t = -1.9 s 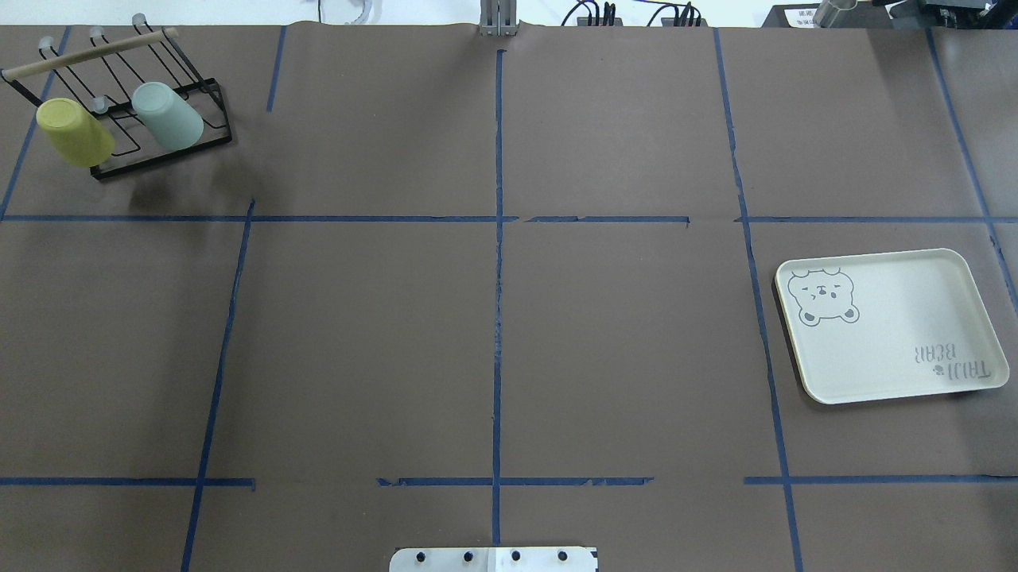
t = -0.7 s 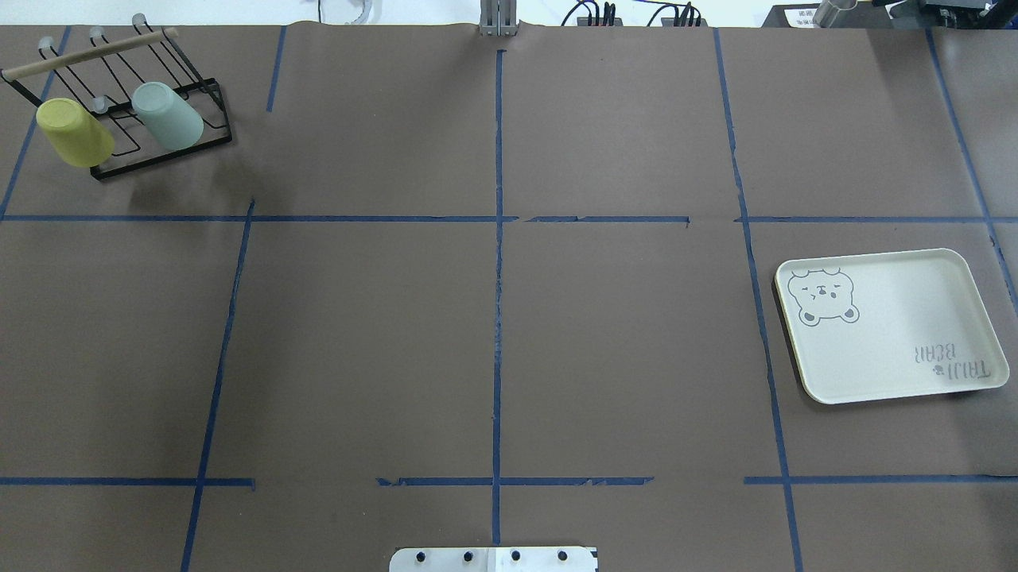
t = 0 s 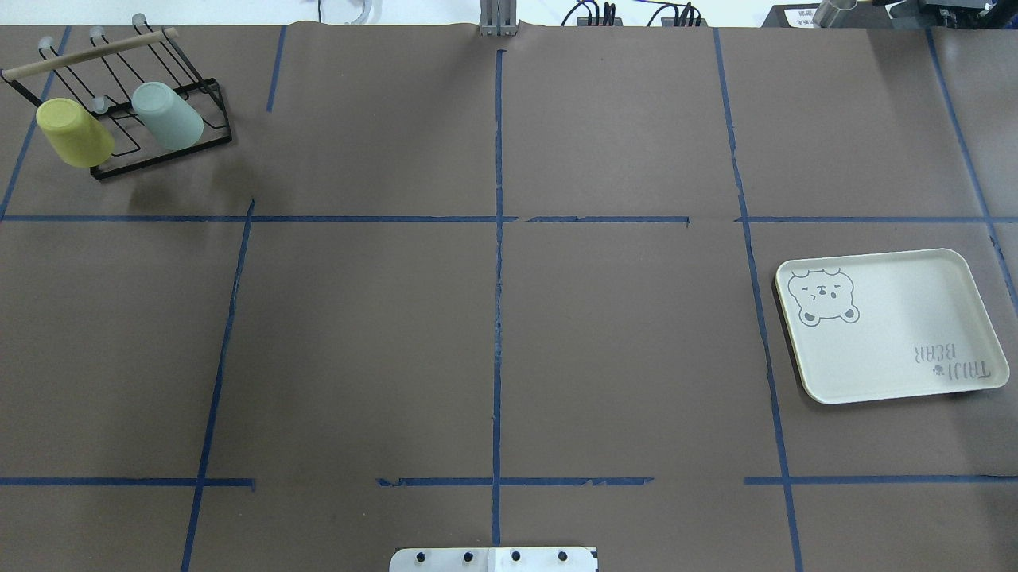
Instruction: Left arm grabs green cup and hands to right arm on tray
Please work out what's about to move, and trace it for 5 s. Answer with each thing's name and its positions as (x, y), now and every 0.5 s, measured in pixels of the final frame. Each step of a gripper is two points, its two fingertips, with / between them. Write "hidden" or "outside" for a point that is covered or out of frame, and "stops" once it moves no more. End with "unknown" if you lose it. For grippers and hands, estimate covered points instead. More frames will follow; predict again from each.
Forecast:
robot's left gripper: outside (41, 128)/(111, 123) (101, 114)/(167, 107) (98, 97)/(165, 90) (115, 90)/(179, 83) (127, 103)/(189, 97) (132, 107)/(193, 102) stops

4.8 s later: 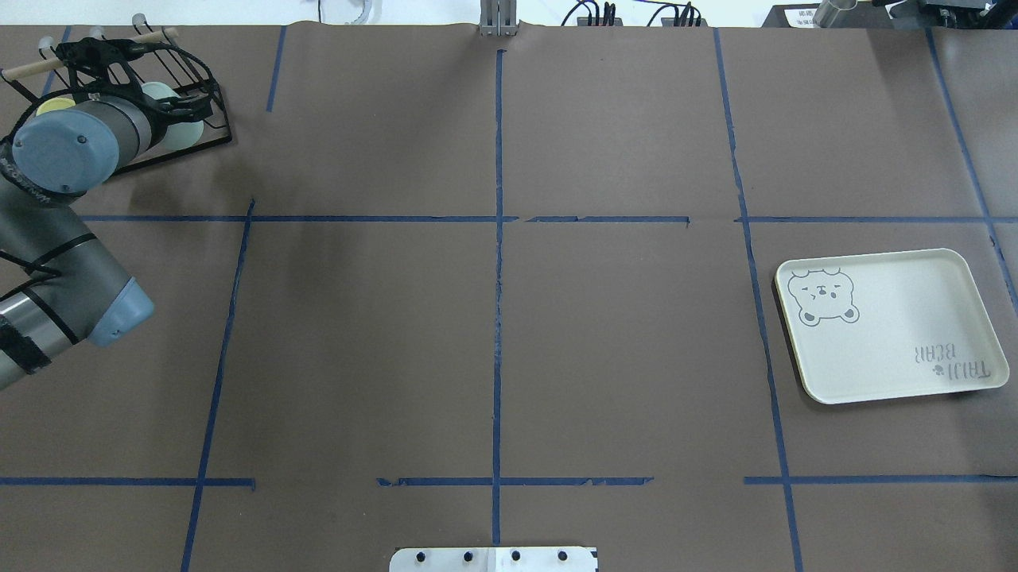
pale green cup: (167, 116) (171, 114) (163, 101) (142, 80) (121, 70) (173, 87) (271, 120) (364, 155) (437, 198) (465, 234) (468, 260)
robot's left gripper: (136, 106)/(197, 101) (146, 102)/(192, 98) (136, 88)/(180, 84) (108, 63)/(155, 59) (78, 57)/(127, 53) (112, 60)/(155, 44) (238, 117)/(270, 92) (349, 159)/(373, 125) (418, 203)/(435, 167) (453, 237)/(461, 200) (461, 264)/(463, 227)
robot's right gripper: outside outside outside outside outside outside outside (905, 225)/(944, 235) (846, 217)/(873, 238) (740, 238)/(750, 272) (620, 296)/(621, 334)

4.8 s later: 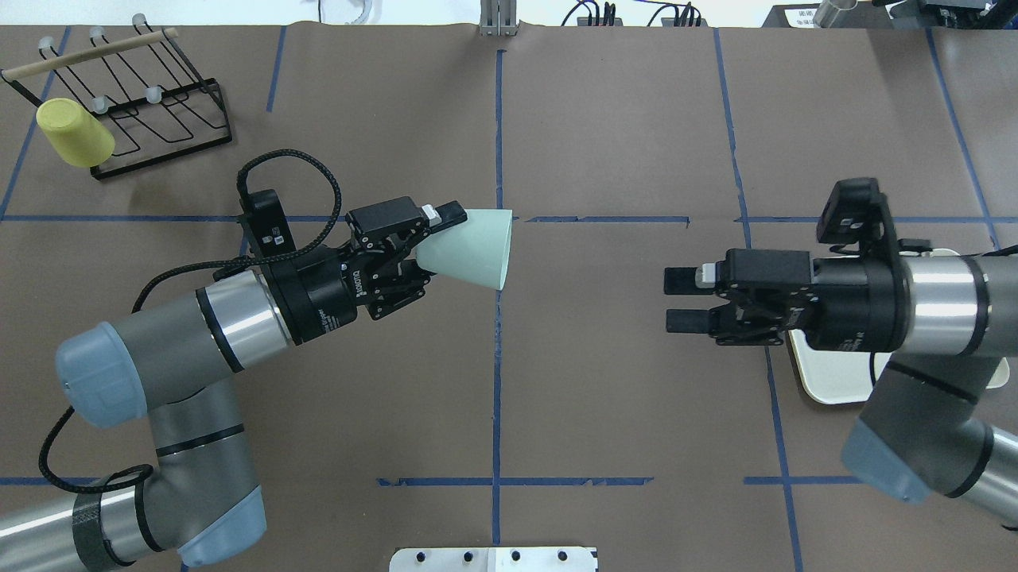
pale green cup: (466, 248) (472, 280) (479, 309) (488, 330) stops
robot's left gripper: (457, 250)/(459, 212) (462, 284)/(465, 248) (468, 304)/(472, 270) (478, 329)/(483, 296) stops
robot's right gripper: (664, 280)/(665, 316) (573, 306)/(576, 346) (546, 294)/(550, 335) (540, 290)/(547, 332) (508, 287)/(521, 331) (499, 281)/(514, 325) (497, 281)/(511, 323) (490, 296)/(496, 311) (490, 301)/(495, 313) (491, 307)/(497, 319) (491, 313)/(496, 325)

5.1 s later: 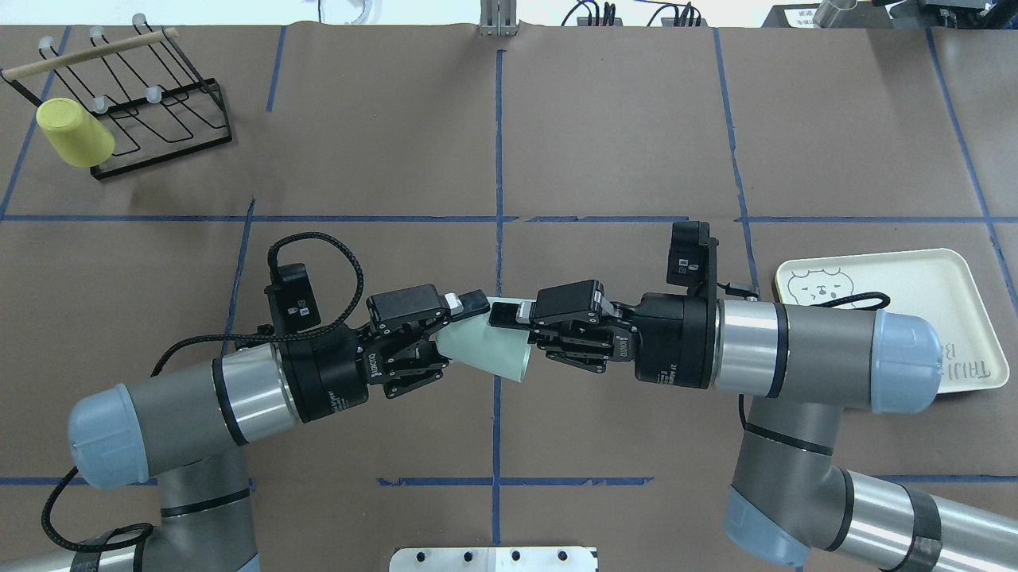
pale green cup: (485, 337) (485, 337) (485, 337) (487, 344) (487, 348) (487, 353) (488, 351) (528, 307) (586, 269) (710, 243) (861, 243)
robot's left gripper: (479, 336)/(483, 302) (479, 336)/(483, 302) (479, 335)/(483, 302) (473, 348)/(479, 303) (471, 341)/(477, 295) (441, 266)/(443, 216) (381, 173)/(390, 118) (287, 138)/(323, 95) (101, 135)/(156, 116) outside outside
robot's right gripper: (490, 314)/(496, 326) (488, 317)/(493, 329) (487, 320)/(491, 328) (487, 326)/(488, 328) (488, 330)/(489, 332) (489, 335)/(490, 337) (490, 334)/(491, 336) (520, 292)/(522, 294) (590, 244)/(592, 245) (682, 234)/(685, 235) (833, 243)/(836, 242)

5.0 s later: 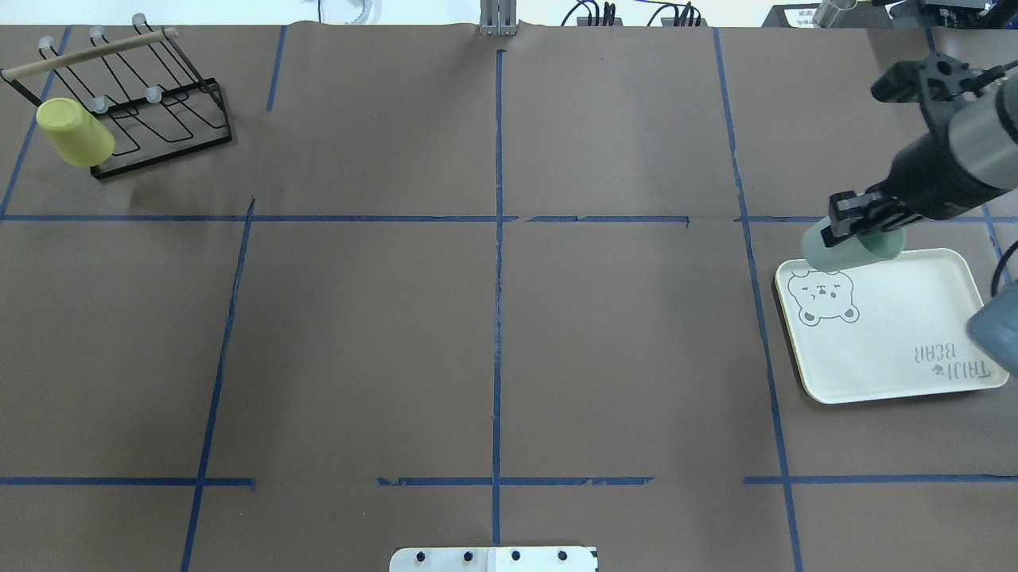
pale green cup: (853, 241) (971, 269) (962, 294) (930, 308) (918, 317) (909, 323) stops
robot's right gripper: (821, 242)/(825, 242) (959, 270)/(961, 270) (937, 293)/(939, 293) (895, 307)/(898, 307) (885, 323)/(888, 322) (873, 324)/(889, 321) (854, 308)/(910, 297) (947, 285)/(1009, 270) outside outside outside

